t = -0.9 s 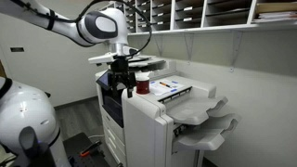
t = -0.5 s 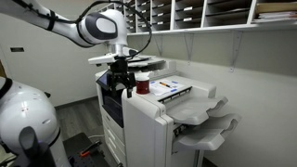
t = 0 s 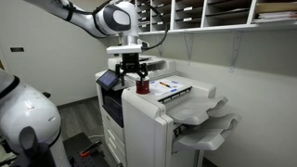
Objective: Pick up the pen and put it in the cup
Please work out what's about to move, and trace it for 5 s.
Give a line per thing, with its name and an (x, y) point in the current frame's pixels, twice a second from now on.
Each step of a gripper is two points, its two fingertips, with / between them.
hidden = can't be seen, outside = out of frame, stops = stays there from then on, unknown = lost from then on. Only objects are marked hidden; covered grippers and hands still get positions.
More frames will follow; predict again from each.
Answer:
gripper: (141, 86)/(124, 86) (158, 74)/(144, 76) (169, 74)/(157, 77) (170, 75)/(159, 77) (170, 75)/(161, 78) (168, 81)/(160, 84) (165, 82)/(161, 84) (163, 83)/(162, 84) (160, 78)/(159, 78) (160, 76)/(157, 77) (161, 80)/(155, 82)

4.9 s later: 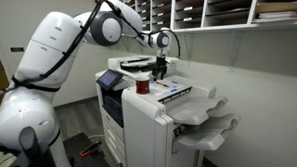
orange and black pen: (162, 84) (162, 84) (162, 84) (162, 84) (161, 80) (157, 75) (150, 73) (143, 72) (139, 75) (139, 79) (140, 80)
gripper: (161, 80)/(155, 81) (161, 82)/(156, 84) (162, 84)/(158, 85) (161, 84)/(160, 84) (162, 78)/(161, 78) (155, 74)/(154, 75) (147, 72)/(146, 72) (138, 70)/(137, 71) (134, 71)/(133, 72) (138, 73)/(136, 74) (145, 69)/(141, 70)

